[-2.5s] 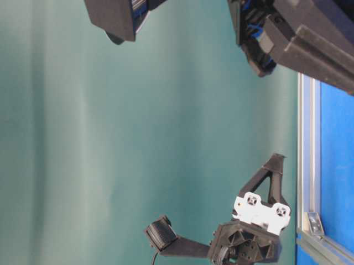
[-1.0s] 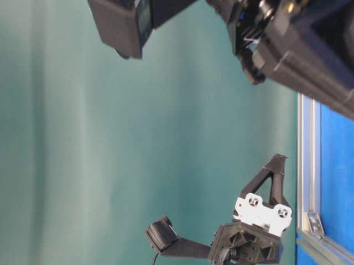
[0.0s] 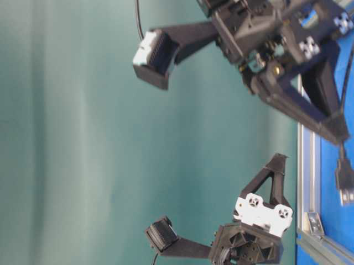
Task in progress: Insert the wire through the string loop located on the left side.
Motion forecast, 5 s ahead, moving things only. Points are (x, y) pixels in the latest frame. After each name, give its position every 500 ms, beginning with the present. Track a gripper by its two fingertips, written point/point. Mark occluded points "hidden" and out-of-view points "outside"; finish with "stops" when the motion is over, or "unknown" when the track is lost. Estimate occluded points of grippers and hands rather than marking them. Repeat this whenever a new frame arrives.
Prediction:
black USB cable: (343, 146) (348, 205) (350, 220) (350, 221) (350, 224) (352, 241) hidden hidden hidden hidden hidden
left gripper: (281, 155)/(283, 156) (281, 155)/(283, 156) (281, 155)/(284, 157) (282, 155)/(284, 157) (282, 155)/(284, 157) (282, 155)/(284, 157) (282, 155)/(284, 157) (284, 158)/(287, 160) (285, 197)/(287, 198) (279, 247)/(282, 248) outside
right gripper: (345, 139)/(340, 144) (350, 192)/(345, 196) (352, 205)/(347, 209) (352, 206)/(347, 210) (353, 207)/(348, 211) (353, 214)/(352, 218) outside outside outside outside outside

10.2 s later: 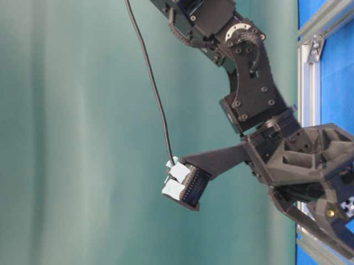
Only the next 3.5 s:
right gripper: (353, 264)/(351, 258) (353, 264)/(351, 258) (353, 264)/(351, 258) (353, 264)/(349, 257) (353, 264)/(346, 257) (341, 264)/(330, 256) (269, 258)/(257, 249) (250, 245)/(243, 237)

